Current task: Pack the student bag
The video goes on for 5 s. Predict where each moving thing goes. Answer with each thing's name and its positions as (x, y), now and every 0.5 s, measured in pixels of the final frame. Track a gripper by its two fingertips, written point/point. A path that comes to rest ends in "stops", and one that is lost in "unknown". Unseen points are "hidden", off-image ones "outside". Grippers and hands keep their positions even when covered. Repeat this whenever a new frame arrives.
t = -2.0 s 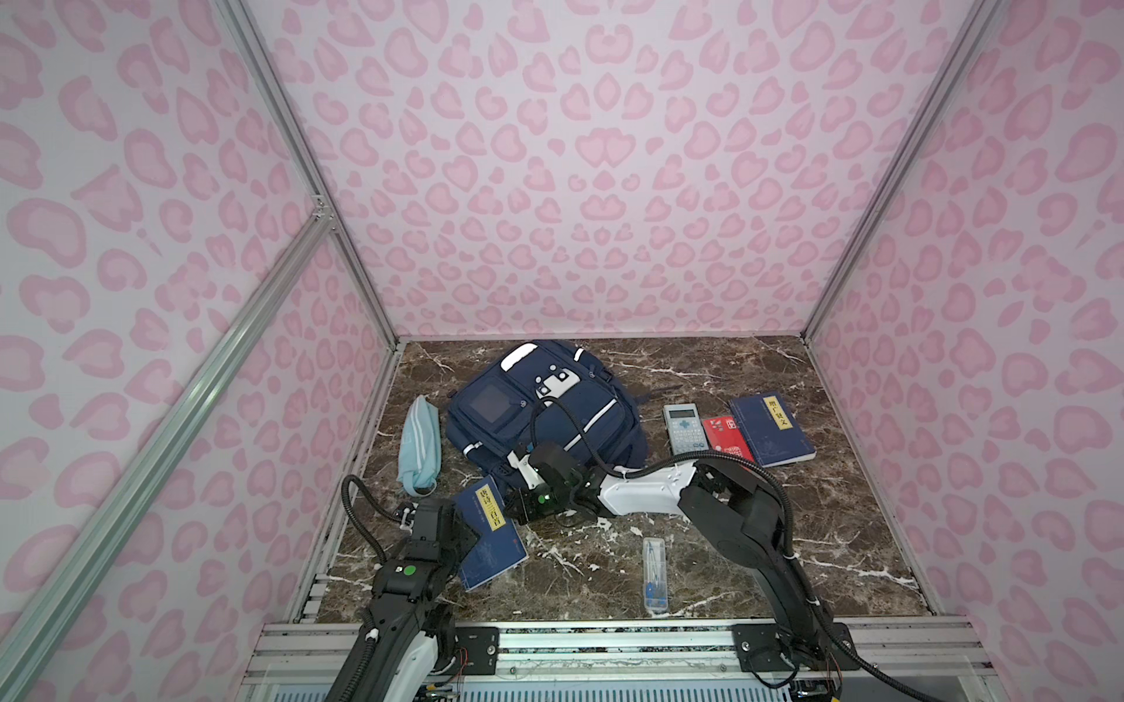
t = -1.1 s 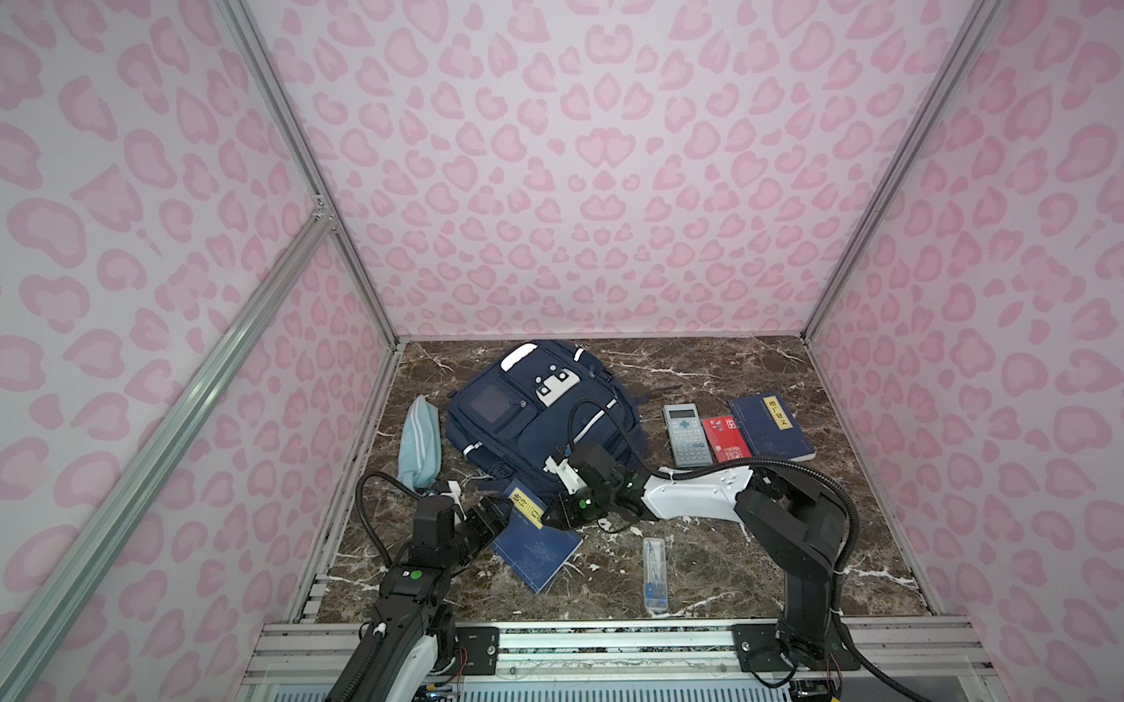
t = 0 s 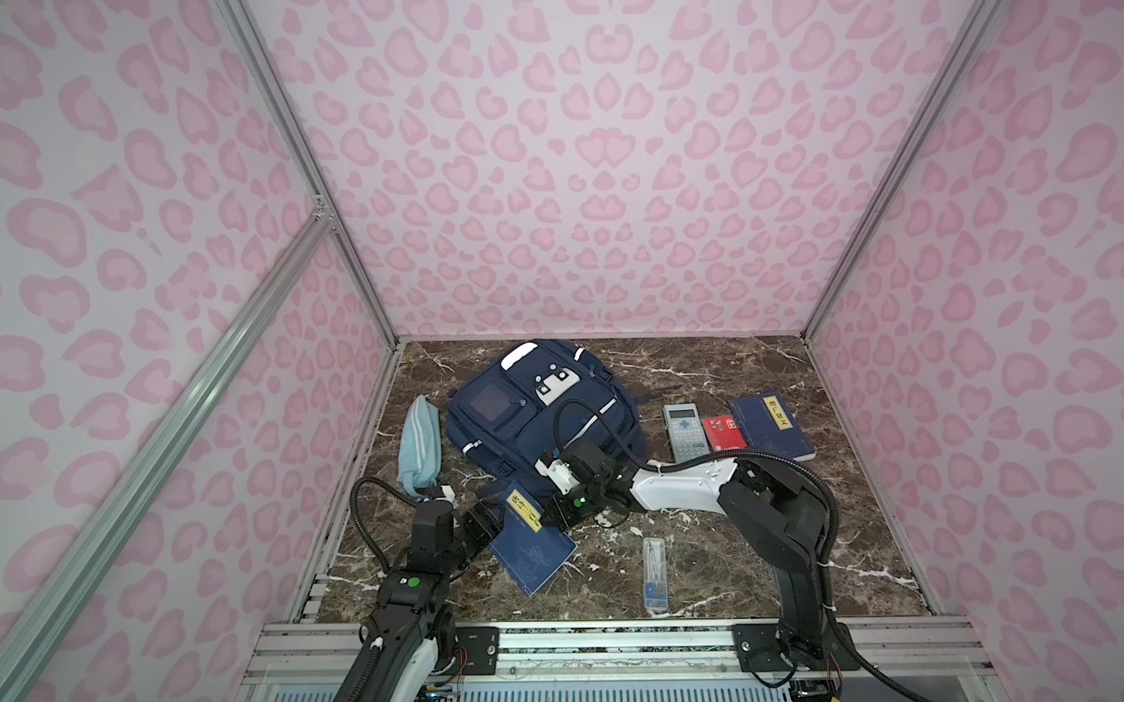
navy backpack: (546, 412) (546, 412) (546, 412) (546, 416) (546, 423) (546, 425) (547, 426) (551, 430) stops
blue book with yellow label: (529, 539) (564, 484) (581, 458) (590, 456) (629, 435) (693, 439) (676, 449) (629, 441) hidden hidden hidden
left gripper: (499, 504)/(504, 518) (515, 460)/(518, 486) (576, 451)/(562, 481) (587, 446)/(569, 470) (601, 423)/(592, 448) (608, 432)/(602, 461) (613, 420)/(603, 448) (583, 399)/(578, 417) (576, 396)/(573, 414) (578, 406)/(574, 424) (591, 418)/(587, 436)
right gripper: (543, 511)/(550, 525) (583, 470)/(590, 481) (606, 449)/(611, 458) (595, 451)/(601, 460) (636, 432)/(641, 439) (699, 437)/(703, 445) (683, 445)/(688, 454) (633, 435)/(638, 444) (607, 429)/(610, 440) (614, 435)/(618, 446) (655, 414)/(663, 434)

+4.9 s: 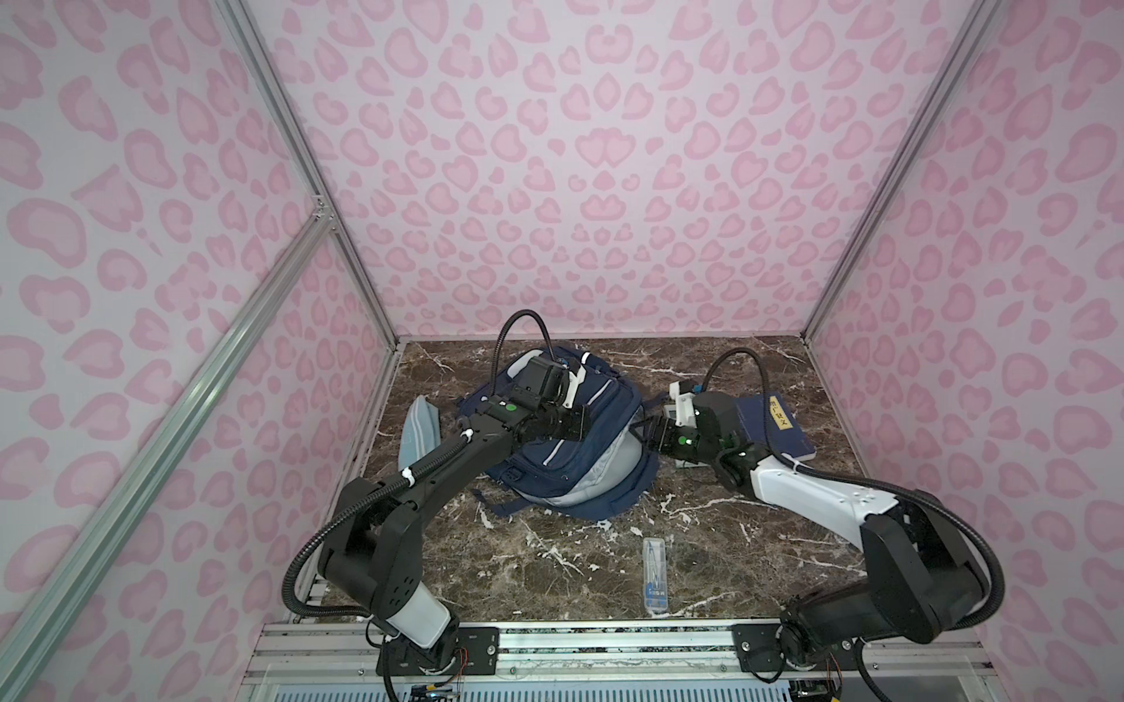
blue book with yellow label: (771, 428) (771, 428) (771, 428) (769, 436) (770, 469) (771, 488) (771, 494) (770, 515) (768, 536) (756, 537) (736, 536)
left gripper: (587, 416)/(583, 433) (607, 426)/(602, 446) (633, 435)/(629, 457) (653, 442)/(649, 466) (680, 459)/(674, 481) (706, 481)/(698, 502) (725, 499)/(717, 519) (732, 503)/(725, 524) (744, 513)/(734, 536) (743, 515)/(732, 536) (726, 509)/(717, 530)
right gripper: (634, 425)/(643, 446) (722, 380)/(727, 398) (741, 377)/(746, 393) (753, 386)/(759, 402) (760, 424)/(772, 441) (766, 440)/(782, 458) (767, 435)/(783, 455) (765, 455)/(780, 475) (765, 479)/(780, 500) (761, 488)/(773, 507) (756, 495)/(765, 513)

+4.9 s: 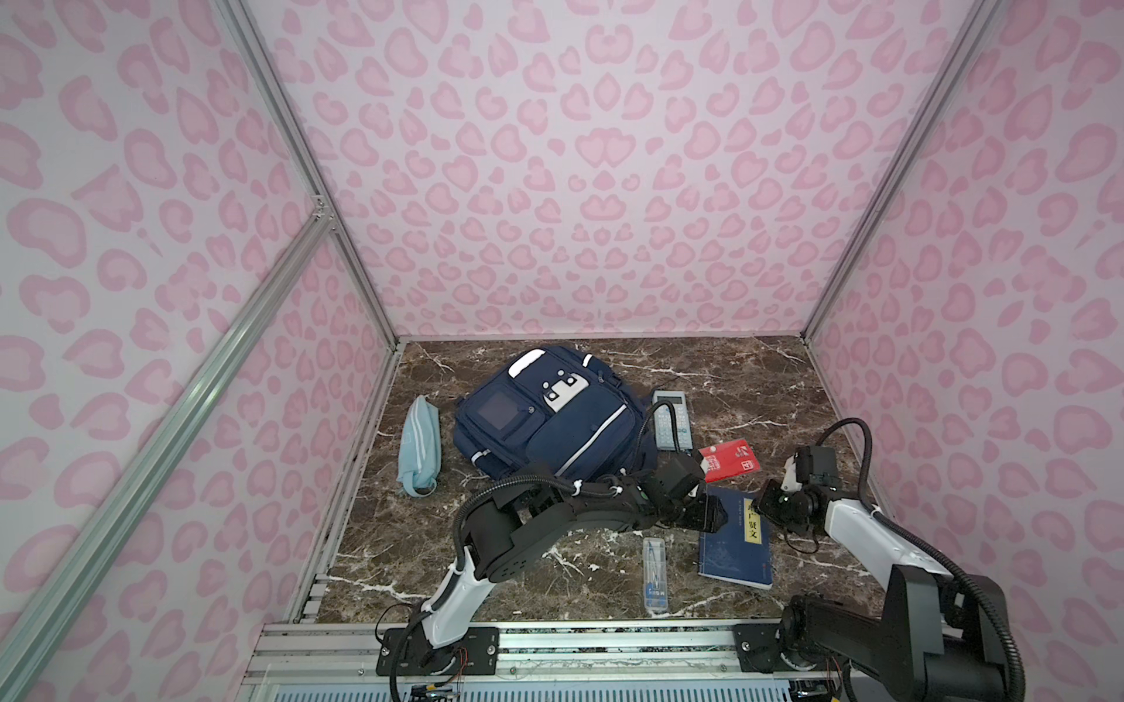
blue book with yellow label: (736, 537) (734, 530) (697, 528) (692, 530) (689, 530) (690, 529) (689, 526) (693, 495) (685, 477) (675, 471) (670, 471)
left gripper: (727, 509)/(718, 530) (722, 509)/(713, 530) (685, 495)/(676, 516) (687, 505)/(678, 525) (684, 504)/(675, 525) (682, 506)/(673, 527) (679, 506)/(672, 527) (669, 493)/(660, 513) (664, 483)/(649, 503) (661, 477)/(642, 497) (664, 476)/(643, 493)
right gripper: (757, 497)/(766, 514) (753, 490)/(762, 507) (727, 486)/(738, 500) (713, 491)/(727, 504) (714, 494)/(727, 506) (707, 496)/(721, 508) (708, 498)/(719, 508) (713, 470)/(721, 479) (704, 451)/(711, 460) (687, 452)/(694, 461) (680, 451)/(687, 460)

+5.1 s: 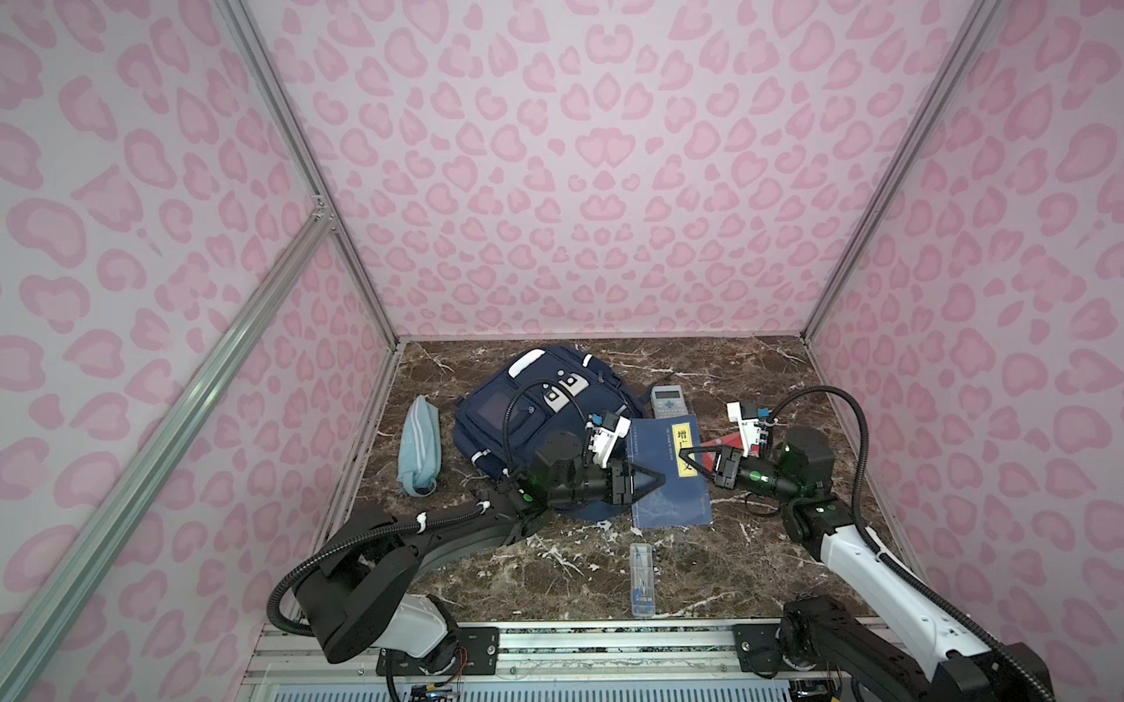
blue book with yellow label: (669, 472) (692, 470) (673, 470) (653, 470) hidden hidden hidden hidden hidden hidden hidden
left gripper: (666, 477)/(645, 493) (620, 448)/(615, 470) (607, 433)/(602, 454) (594, 418)/(588, 437) (587, 410)/(581, 430) (589, 416)/(585, 435) (549, 440)/(550, 456) (498, 462)/(502, 476) (491, 464)/(495, 477) (497, 465)/(502, 477) (504, 465)/(509, 477)
right gripper: (680, 451)/(687, 460) (704, 451)/(711, 460) (687, 453)/(694, 462) (669, 455)/(676, 463) (624, 429)/(630, 439) (629, 431)/(638, 451) (627, 475)/(634, 495) (593, 515)/(600, 534) (547, 532)/(561, 552) (538, 508)/(553, 528) (515, 479)/(523, 502)

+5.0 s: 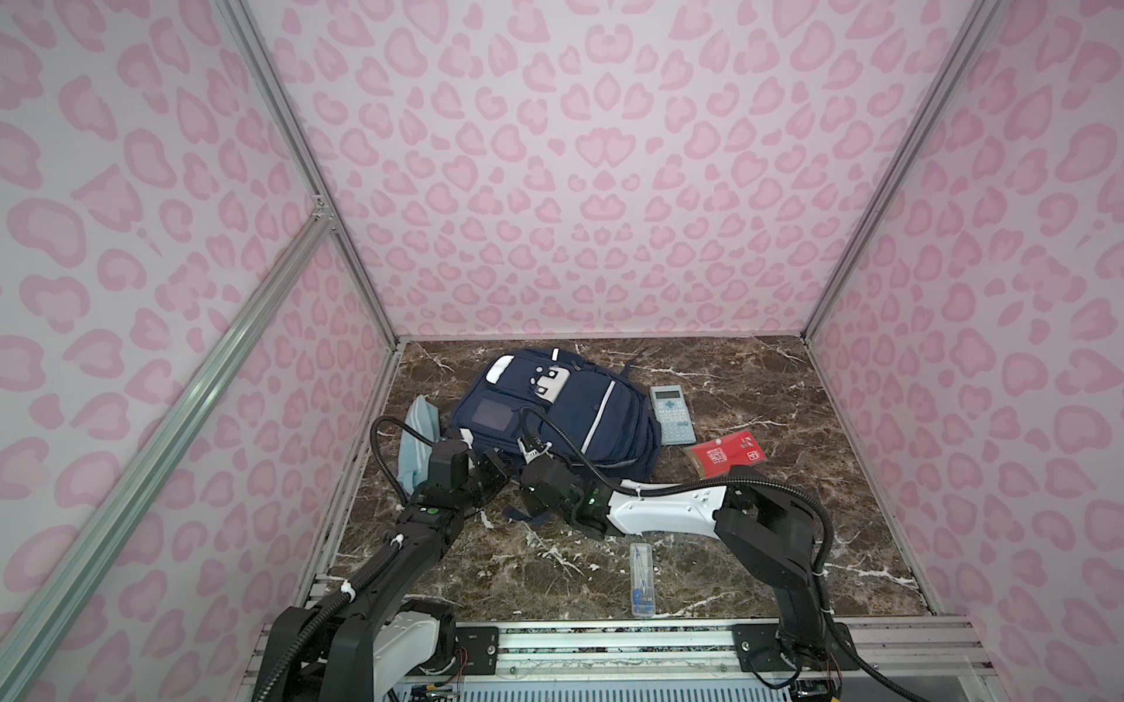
left gripper: (504, 465)/(509, 477) (506, 463)/(511, 476) (497, 462)/(502, 474) (499, 448)/(502, 460) (521, 469)/(525, 481) (528, 469)/(533, 481) (531, 468)/(537, 480) (531, 468)/(537, 480) (535, 468)/(540, 480) (533, 468)/(537, 480) (528, 474)/(531, 487)
right gripper: (515, 479)/(523, 502) (536, 491)/(543, 512) (613, 500)/(620, 518) (596, 501)/(604, 519) (555, 492)/(560, 509) (571, 493)/(577, 510) (568, 501)/(577, 519) (555, 504)/(566, 523) (563, 497)/(572, 516) (608, 482)/(613, 498) (614, 479)/(619, 496)

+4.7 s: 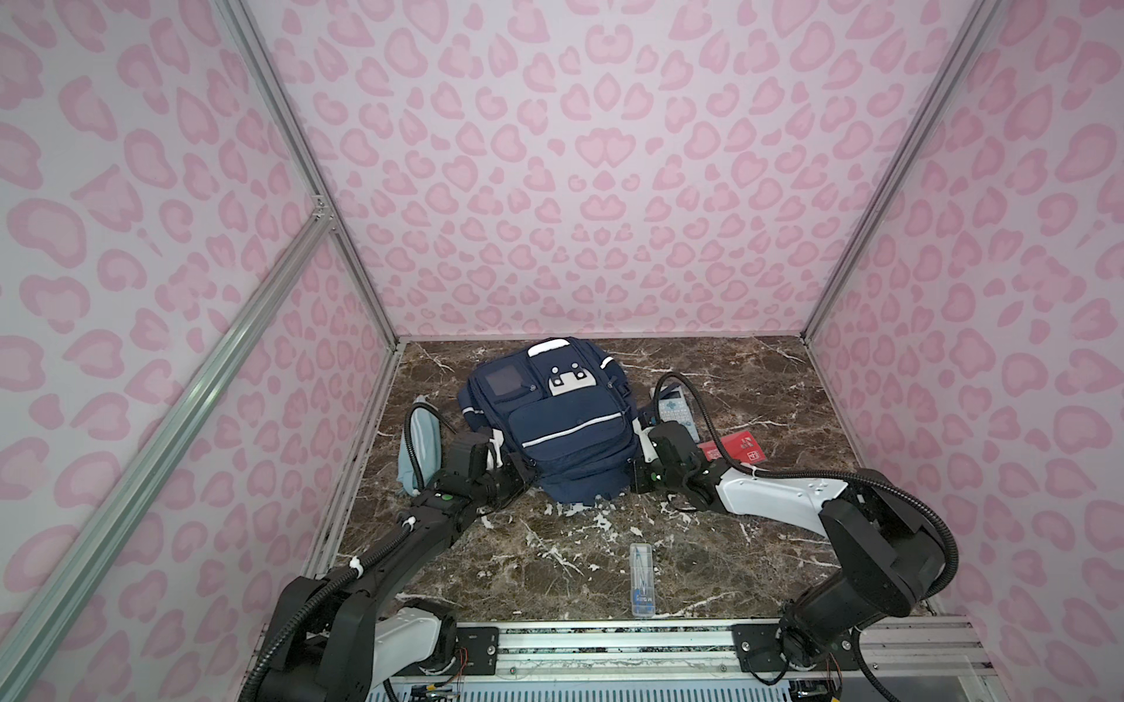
left gripper: (530, 469)/(534, 481) (526, 477)/(528, 490) (522, 486)/(523, 500) (521, 486)/(521, 500) (519, 482)/(519, 496) (515, 483)/(515, 497) (509, 483)/(511, 497) (496, 461)/(499, 475) (495, 435)/(499, 450) (508, 424)/(513, 441) (512, 446)/(517, 462)
right gripper: (632, 472)/(636, 488) (603, 484)/(608, 501) (573, 495)/(580, 514) (567, 498)/(576, 517) (609, 469)/(616, 485) (624, 424)/(629, 440) (616, 379)/(620, 395) (616, 400)/(620, 416) (615, 435)/(623, 452) (615, 440)/(625, 459) (599, 431)/(605, 448)

